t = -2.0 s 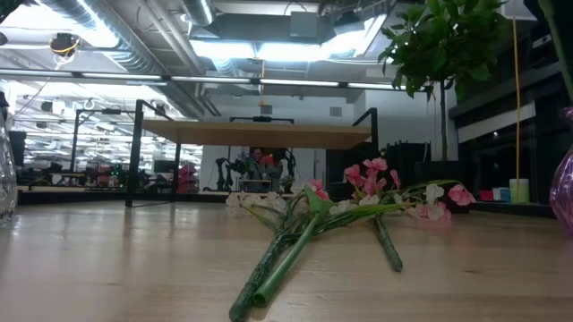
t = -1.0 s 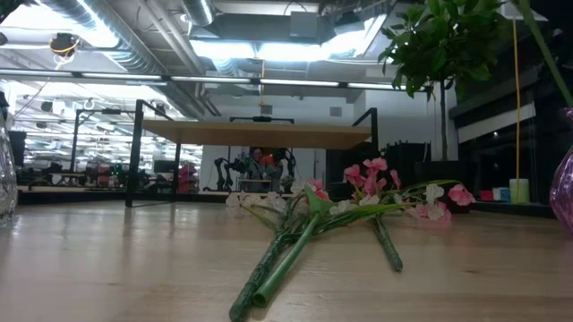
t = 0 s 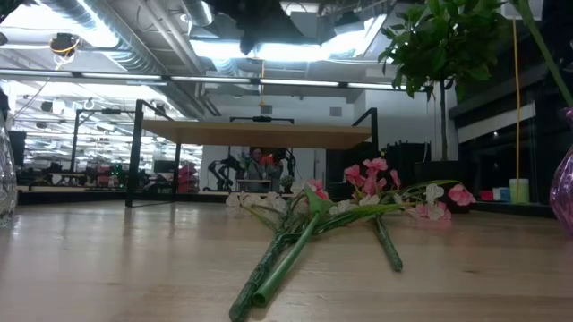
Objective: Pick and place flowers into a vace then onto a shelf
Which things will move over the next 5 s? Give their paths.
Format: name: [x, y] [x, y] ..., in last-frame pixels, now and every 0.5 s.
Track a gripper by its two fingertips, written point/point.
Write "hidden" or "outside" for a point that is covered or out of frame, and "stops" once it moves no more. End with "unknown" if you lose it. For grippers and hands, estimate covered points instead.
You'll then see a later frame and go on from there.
orange tulip: [296, 240] [296, 240] [296, 240] [296, 240] [296, 240] [296, 240] [296, 240] [296, 241] [279, 237] [251, 218] [258, 201]
white flower bunch: [288, 229] [288, 229] [288, 229] [288, 229] [288, 229] [288, 229] [288, 229] [288, 230] [278, 227] [266, 215] [279, 196]
pink flower bunch: [388, 206] [388, 206] [388, 206] [388, 206] [388, 206] [388, 206] [388, 206] [388, 206] [388, 206] [390, 207] [399, 210]
robot's left gripper: [305, 42]/[305, 42] [313, 72]/[313, 72] [318, 88]/[318, 88] [319, 94]/[320, 93] [306, 116]/[315, 113] [294, 134]/[314, 129] [279, 182]/[298, 182] [281, 199]/[300, 202] [273, 219]/[290, 225] [281, 221]/[282, 221] [302, 197]/[302, 197]

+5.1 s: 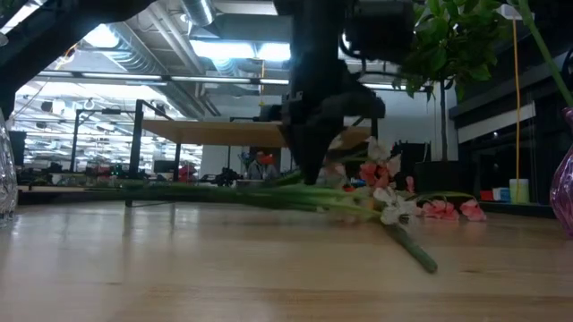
orange tulip: [260, 197] [269, 178] [281, 164] [287, 150] [297, 122] [296, 116] [288, 122] [295, 107] [276, 122] [279, 140] [287, 150]
white flower bunch: [283, 191] [285, 161] [289, 127] [292, 92] [300, 66] [302, 58] [299, 59] [298, 49] [296, 47] [298, 65] [302, 86]
robot's left gripper: [306, 183]/[307, 183] [300, 143]/[301, 144] [304, 114]/[304, 114] [309, 77]/[309, 77] [318, 33]/[319, 33] [318, 28]/[318, 28] [319, 27]/[319, 27] [315, 12]/[315, 12] [317, 25]/[318, 25] [321, 44]/[321, 44] [322, 79]/[322, 79]

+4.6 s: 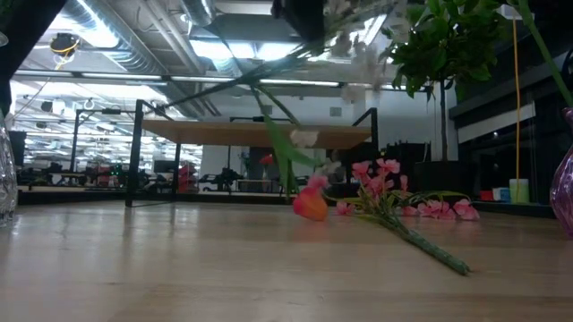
orange tulip: [281, 143] [288, 152] [290, 156] [297, 160] [283, 174] [272, 207] stops
white flower bunch: [298, 70] [303, 90] [305, 101] [311, 112] [310, 152] [294, 207] stops
robot's left gripper: [320, 51]/[320, 51] [321, 81]/[322, 81] [315, 95]/[315, 95] [323, 97]/[323, 97] [313, 142]/[313, 142] [307, 142]/[307, 143] [284, 136]/[284, 137] [280, 154]/[281, 154] [279, 162]/[279, 162] [285, 121]/[285, 119] [267, 105]/[266, 103]

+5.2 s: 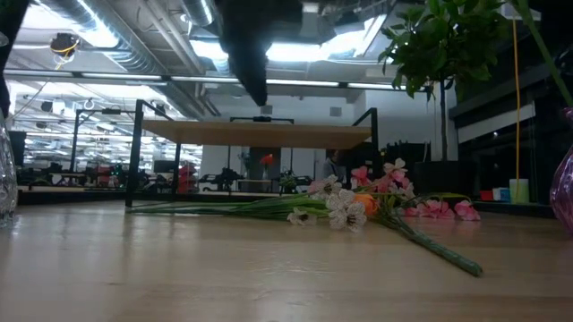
orange tulip: [272, 207] [272, 207] [272, 207] [272, 207] [272, 207] [277, 206] [279, 204] [315, 172] [333, 120] [350, 61] [375, 18]
white flower bunch: [294, 207] [294, 207] [294, 207] [294, 207] [294, 207] [295, 207] [298, 207] [305, 207] stops
pink flower bunch: [403, 215] [403, 215] [403, 215] [403, 215] [403, 215] [403, 215] [404, 215] [415, 217] stops
robot's left gripper: [262, 107]/[263, 104] [219, 150]/[218, 149] [207, 189]/[204, 190] [201, 206]/[198, 208] [200, 205]/[198, 207] [208, 207]/[207, 208] [204, 210]/[204, 210] [227, 173]/[227, 173] [262, 134]/[262, 134] [310, 88]/[310, 88] [358, 49]/[358, 49]

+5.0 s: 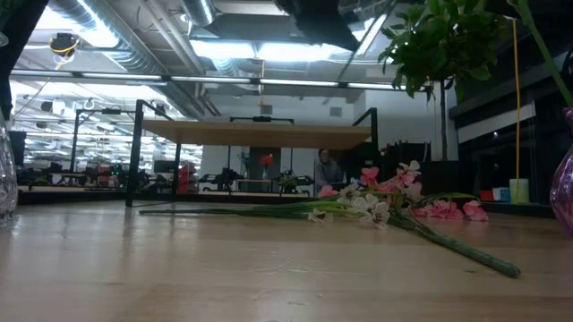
orange tulip: [375, 18] [395, 6] [396, 4] [416, 14] [431, 9] [433, 9] [432, 11] [429, 15] [428, 16] [454, 14] [494, 13]
robot's left gripper: [358, 49]/[358, 49] [395, 11]/[395, 11] [404, 7]/[404, 7] [422, 15]/[422, 15] outside outside [437, 9]/[437, 9] [429, 19]/[429, 19] [428, 22]/[428, 21] [423, 11]/[426, 5] [401, 11]/[402, 11]

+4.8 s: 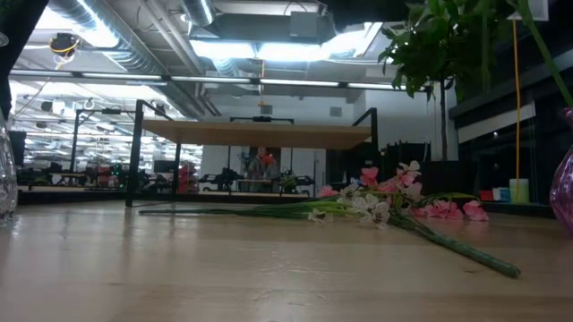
orange tulip: [485, 13] [506, 14] [517, 14] [528, 14] [552, 17] [563, 26] [569, 31] hidden hidden hidden hidden
robot's left gripper: [407, 15]/[409, 12] [397, 15]/[397, 15] [394, 19]/[394, 19] [393, 19]/[393, 19] [399, 10]/[399, 10] outside stops

